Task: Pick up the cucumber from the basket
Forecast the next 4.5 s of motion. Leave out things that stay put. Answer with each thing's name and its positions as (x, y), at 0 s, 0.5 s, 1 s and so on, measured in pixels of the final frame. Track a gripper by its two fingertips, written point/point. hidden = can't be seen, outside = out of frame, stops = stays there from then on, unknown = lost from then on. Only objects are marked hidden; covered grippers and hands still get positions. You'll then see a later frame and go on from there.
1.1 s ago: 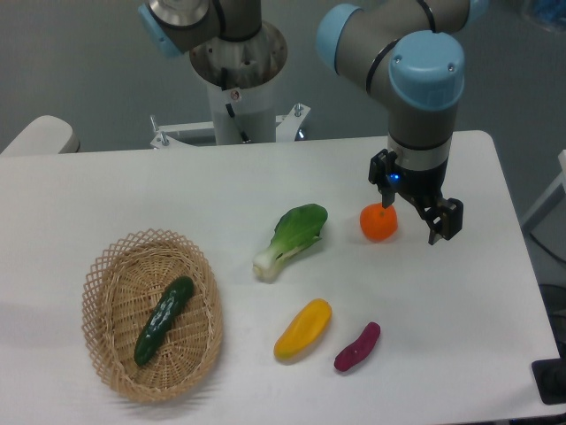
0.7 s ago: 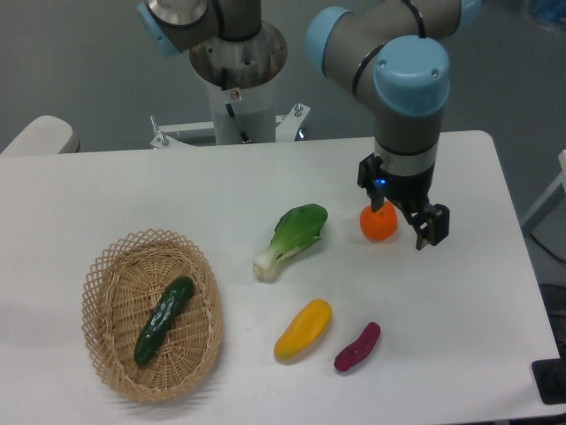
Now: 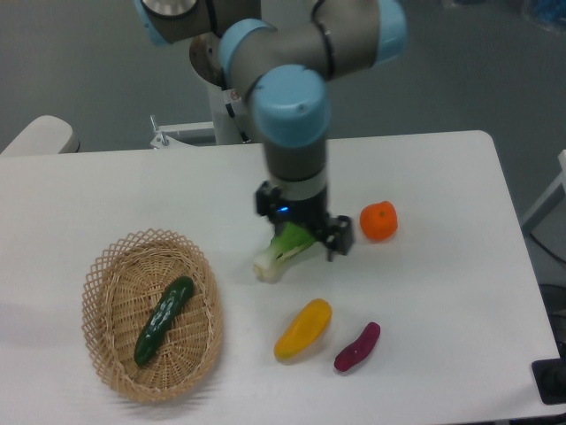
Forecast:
dark green cucumber: (164, 320) (164, 320) (164, 320) (164, 320) (164, 320) (164, 321) (216, 318) (269, 314) (369, 269) (423, 246)
gripper: (329, 257)/(280, 233) (249, 268)/(198, 258) (204, 304)/(157, 289) (190, 316)/(147, 298) (179, 318)/(151, 306) (170, 316)/(161, 312) (181, 314)/(173, 310) (280, 305)/(271, 300) (388, 259)/(378, 254) (446, 237)/(437, 230)

